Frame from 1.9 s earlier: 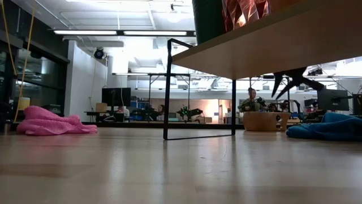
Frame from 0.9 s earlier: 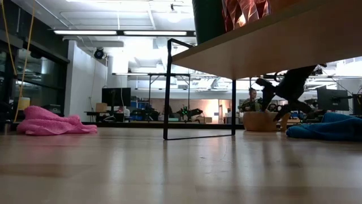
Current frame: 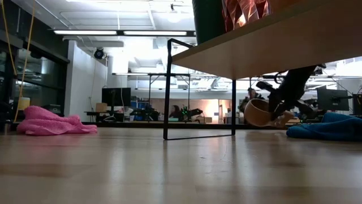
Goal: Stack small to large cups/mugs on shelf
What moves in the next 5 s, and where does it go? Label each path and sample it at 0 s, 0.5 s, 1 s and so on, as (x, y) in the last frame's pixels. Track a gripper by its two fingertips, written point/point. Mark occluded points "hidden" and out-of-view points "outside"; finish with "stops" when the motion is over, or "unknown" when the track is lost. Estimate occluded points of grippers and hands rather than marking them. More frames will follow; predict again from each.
wooden cup with handle: (267, 113) (270, 71) hidden hidden hidden hidden hidden hidden hidden hidden hidden
robot's right gripper: (269, 128)/(270, 128) (271, 92)/(271, 92) (266, 16)/(266, 16) outside outside outside outside outside outside outside outside

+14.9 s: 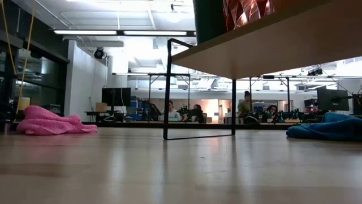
clear plastic cup: hidden hidden hidden hidden hidden (145, 47) (153, 75) (173, 96) (182, 107) (184, 113) (183, 116)
robot's left gripper: outside outside outside outside outside (133, 31)/(133, 31) (144, 79)/(144, 79) (165, 97)/(165, 97) (173, 109)/(173, 109) (174, 113)/(174, 113) (175, 113)/(177, 112)

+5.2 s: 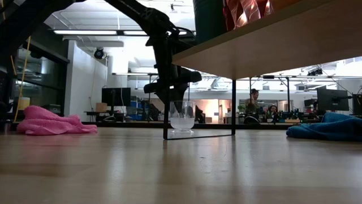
robot's left gripper: (173, 113)/(179, 112) (165, 95)/(175, 93) (155, 16)/(162, 8) outside outside outside outside outside stops
robot's right gripper: outside outside outside outside outside outside outside (192, 34)/(192, 34) (190, 93)/(190, 93) (188, 106)/(196, 109) (186, 117)/(196, 120)

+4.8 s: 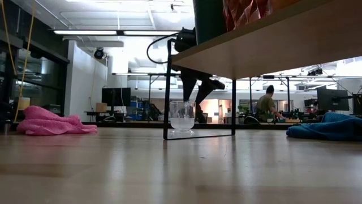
robot's right gripper: (186, 111)/(195, 115) (188, 122)/(195, 124) (191, 119)/(191, 119) (206, 44)/(206, 44) (248, 1)/(248, 1) outside outside outside outside outside outside

